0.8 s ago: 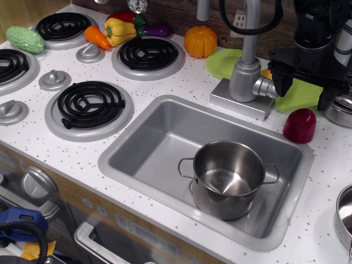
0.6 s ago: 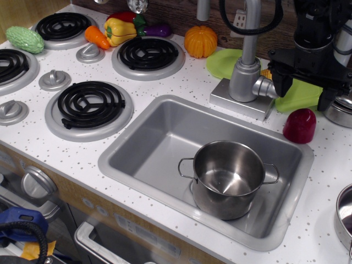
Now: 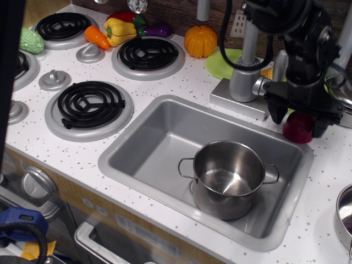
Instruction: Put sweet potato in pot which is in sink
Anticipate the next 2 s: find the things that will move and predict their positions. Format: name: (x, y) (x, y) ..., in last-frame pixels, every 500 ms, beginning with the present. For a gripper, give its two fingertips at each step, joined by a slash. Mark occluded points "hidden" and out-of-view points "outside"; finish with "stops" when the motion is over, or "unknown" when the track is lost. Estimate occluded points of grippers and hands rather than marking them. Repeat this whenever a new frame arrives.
dark red sweet potato: (300, 126) (301, 127) (295, 118) (262, 126) (230, 136)
black gripper: (277, 123)/(316, 137) (283, 132)/(318, 145) (274, 123)/(311, 138) (240, 129)/(275, 146) (210, 139)/(243, 157)

